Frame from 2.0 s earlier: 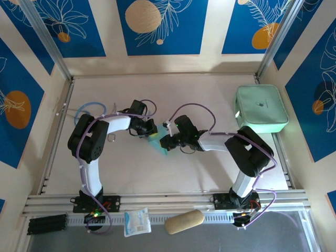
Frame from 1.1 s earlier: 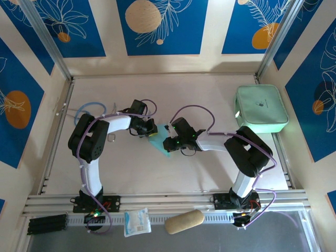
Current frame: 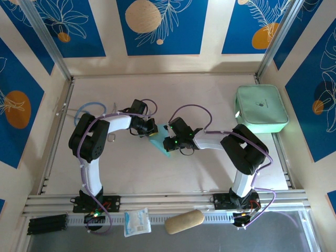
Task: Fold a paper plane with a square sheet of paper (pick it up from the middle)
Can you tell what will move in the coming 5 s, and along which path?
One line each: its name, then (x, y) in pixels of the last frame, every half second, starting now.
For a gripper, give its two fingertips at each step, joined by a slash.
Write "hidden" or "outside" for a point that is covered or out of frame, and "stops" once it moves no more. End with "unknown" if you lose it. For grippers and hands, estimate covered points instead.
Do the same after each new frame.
robot's left gripper: (157, 133)/(157, 133) (157, 133)/(158, 133) (157, 133)/(158, 132) (156, 133)/(157, 133) (156, 133)/(157, 133) (156, 133)/(157, 133) (156, 132)/(158, 130) (160, 140)/(162, 139) (159, 143)/(160, 142) (159, 144)/(160, 143) (156, 140)/(157, 139)

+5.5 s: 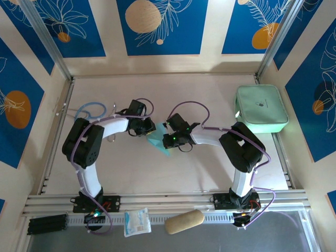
robot's left gripper: (152, 131)/(154, 130) (153, 132)/(154, 132) (153, 132)/(154, 132) (152, 129)/(155, 128) (155, 140)/(157, 139) (158, 143)/(159, 142) stops
robot's right gripper: (166, 144)/(166, 144) (166, 143)/(166, 143) (166, 143)/(166, 143) (166, 143)/(167, 143) (166, 143)/(166, 143) (166, 143)/(166, 143) (166, 143)/(166, 143) (164, 139)/(169, 139) (162, 144)/(163, 144) (162, 150)/(163, 150) (164, 150)/(165, 150)

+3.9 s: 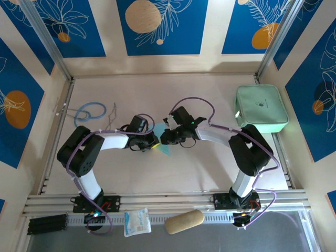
robot's right gripper: (162, 142)/(164, 142) (162, 150)/(163, 150) (164, 150)/(165, 150) (165, 150)/(165, 150) (164, 151)/(165, 151) (164, 152)/(165, 152) (165, 152)/(166, 152) (166, 154)/(167, 153) (166, 154)/(167, 154) (167, 156)/(168, 156) (165, 150)/(166, 150)

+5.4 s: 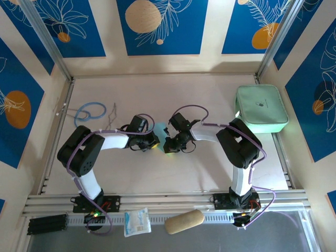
robot's left gripper: (159, 144)/(159, 143) (161, 144)/(161, 143) (159, 145)/(160, 145) (144, 139)/(145, 139) (146, 132)/(147, 131) (157, 141)/(158, 141) (156, 143)/(156, 143) (156, 143)/(156, 143) (155, 140)/(157, 139) (143, 140)/(148, 136) (146, 143)/(149, 141)
robot's right gripper: (166, 153)/(167, 152) (166, 153)/(166, 153) (166, 153)/(167, 153) (166, 152)/(166, 152) (167, 150)/(167, 150) (164, 145)/(165, 145) (164, 148)/(165, 148) (166, 151)/(166, 151) (169, 147)/(170, 147) (163, 141)/(166, 141) (165, 142)/(167, 142)

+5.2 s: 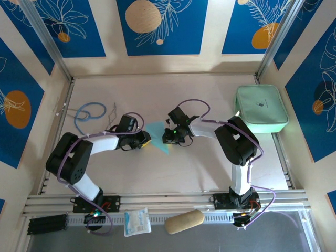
robot's left gripper: (147, 142)/(150, 139) (149, 140)/(151, 138) (151, 138)/(152, 137) (152, 135)/(152, 134) (152, 134)/(153, 133) (152, 133)/(153, 132) (144, 131)/(148, 126) (146, 137)/(148, 134) (153, 137)/(155, 135) stops
robot's right gripper: (165, 142)/(167, 142) (165, 142)/(167, 142) (165, 142)/(167, 142) (167, 138)/(172, 136) (162, 146)/(167, 142) (161, 143)/(166, 140) (163, 142)/(164, 141) (164, 144)/(165, 143) (164, 143)/(165, 142) (164, 143)/(167, 141) (165, 144)/(169, 141)

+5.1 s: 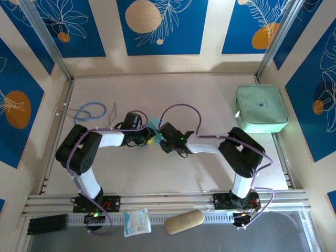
robot's left gripper: (153, 139)/(155, 136) (153, 139)/(155, 136) (153, 139)/(155, 136) (153, 139)/(155, 137) (156, 134)/(159, 131) (158, 136)/(161, 133) (158, 137)/(161, 134) (157, 138)/(161, 135) (157, 138)/(161, 135) (157, 138)/(161, 135) (160, 131)/(162, 129)

